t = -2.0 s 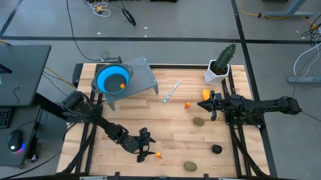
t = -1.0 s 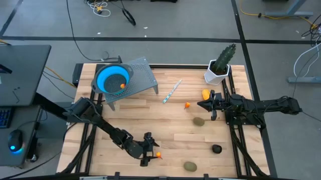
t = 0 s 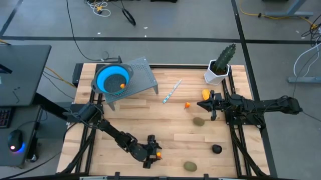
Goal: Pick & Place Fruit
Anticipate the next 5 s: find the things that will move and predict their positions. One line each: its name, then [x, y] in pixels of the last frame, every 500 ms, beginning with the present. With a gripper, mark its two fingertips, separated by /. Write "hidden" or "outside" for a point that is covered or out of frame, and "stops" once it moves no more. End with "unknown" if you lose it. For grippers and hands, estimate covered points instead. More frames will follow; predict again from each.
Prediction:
small orange fruit with stem: [159, 155] [159, 152] [156, 145] [152, 128] [149, 117] [140, 106] [132, 96] hidden hidden [109, 87] [110, 89]
robot's left gripper: [161, 149]/[160, 159] [160, 150]/[160, 156] [159, 142]/[158, 148] [153, 122]/[154, 127] [152, 113]/[153, 117] [145, 103]/[147, 108] [127, 87]/[130, 91] [119, 82]/[124, 86] [120, 82]/[125, 86] [137, 95]/[141, 100] [149, 102]/[153, 108]

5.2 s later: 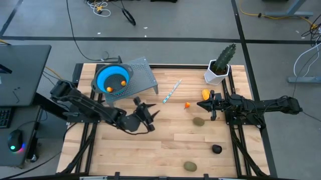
robot's left gripper: [157, 104]/[160, 110] [167, 106]/[168, 113] [164, 107]/[164, 114] [163, 110]/[163, 117] [163, 109]/[163, 116] [165, 105]/[165, 112] [165, 106]/[165, 112] [165, 104]/[165, 112] [168, 104]/[168, 111] stops
robot's right gripper: [197, 104]/[197, 103] [197, 104]/[197, 103] [197, 102]/[197, 102] [198, 94]/[198, 93] [190, 108]/[190, 107] [189, 108]/[189, 105] [188, 106]/[190, 101] [187, 103]/[189, 98] [187, 104]/[189, 99] stops

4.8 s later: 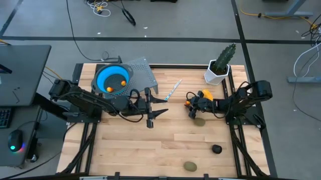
small orange fruit with stem: [188, 103] [189, 103] [189, 103] [187, 105] [186, 107] [189, 107] [191, 107] [187, 109] [183, 111] [181, 112] [181, 113]
robot's left gripper: [168, 102]/[168, 109] [168, 102]/[168, 109] [168, 102]/[168, 109] [168, 102]/[169, 110] [169, 109]/[169, 116] [183, 113]/[182, 120] [184, 109]/[184, 118] [185, 109]/[184, 118] [185, 110]/[184, 118] [184, 110]/[184, 116] [185, 112]/[184, 116]
robot's right gripper: [185, 105]/[187, 100] [186, 106]/[188, 101] [186, 106]/[188, 102] [182, 109]/[184, 105] [182, 111]/[182, 107] [187, 108]/[185, 104] [187, 110]/[186, 105] [184, 113]/[182, 108] [177, 114]/[175, 110] stops

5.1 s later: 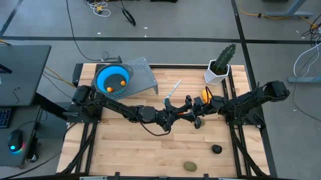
small orange fruit with stem: [181, 113] [180, 115] [180, 116] [180, 118] [171, 104] [150, 91] [127, 82] [117, 84] [114, 84] stops
robot's left gripper: [185, 112]/[184, 116] [185, 112]/[184, 116] [185, 112]/[184, 116] [184, 114]/[183, 118] [177, 103]/[179, 108] [151, 86]/[154, 90] [126, 77]/[131, 80] [116, 75]/[123, 77] [129, 78]/[135, 84] [135, 82]/[139, 89] [136, 82]/[139, 90]
robot's right gripper: [177, 115]/[175, 110] [177, 115]/[176, 109] [178, 116]/[176, 108] [182, 113]/[179, 104] [182, 114]/[181, 105] [182, 115]/[181, 107] [182, 115]/[181, 106] [182, 115]/[181, 106] [181, 114]/[181, 105] [192, 97]/[198, 92] [202, 95]/[208, 90]

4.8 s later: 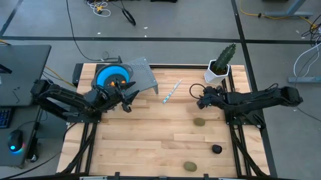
yellow mango: hidden [207, 96] [207, 96] [207, 96] [201, 98] [194, 103] [189, 111] [188, 112] [188, 114] [187, 111] [187, 107]
robot's left gripper: [136, 82]/[139, 90] [136, 82]/[139, 90] [136, 82]/[140, 90] [136, 82]/[140, 90] [136, 82]/[140, 90] [137, 83]/[141, 91] [160, 100]/[161, 110] [178, 114]/[177, 124] [180, 114]/[178, 125] [180, 106]/[181, 118] [179, 100]/[181, 115]
robot's right gripper: [199, 95]/[205, 91] [205, 95]/[211, 90] [204, 96]/[211, 92] [204, 97]/[210, 93] [203, 98]/[209, 94] [189, 105]/[192, 100] [186, 113]/[185, 107] [187, 117]/[185, 111] [187, 116]/[184, 110] [188, 114]/[184, 108] [190, 112]/[186, 104]

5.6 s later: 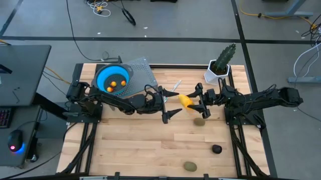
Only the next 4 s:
yellow mango: [186, 102] [185, 101] [183, 101] [180, 102] [180, 101] [180, 100] [180, 99] [179, 99] [178, 97]
robot's left gripper: [179, 95]/[182, 110] [178, 92]/[183, 107] [178, 90]/[183, 105] [178, 91]/[183, 105] [177, 90]/[183, 103] [178, 92]/[182, 101] stops
robot's right gripper: [187, 106]/[185, 97] [186, 106]/[186, 96] [182, 107]/[183, 97] [179, 107]/[181, 97] [178, 107]/[180, 97] [178, 106]/[180, 96] [178, 104]/[181, 95] stops

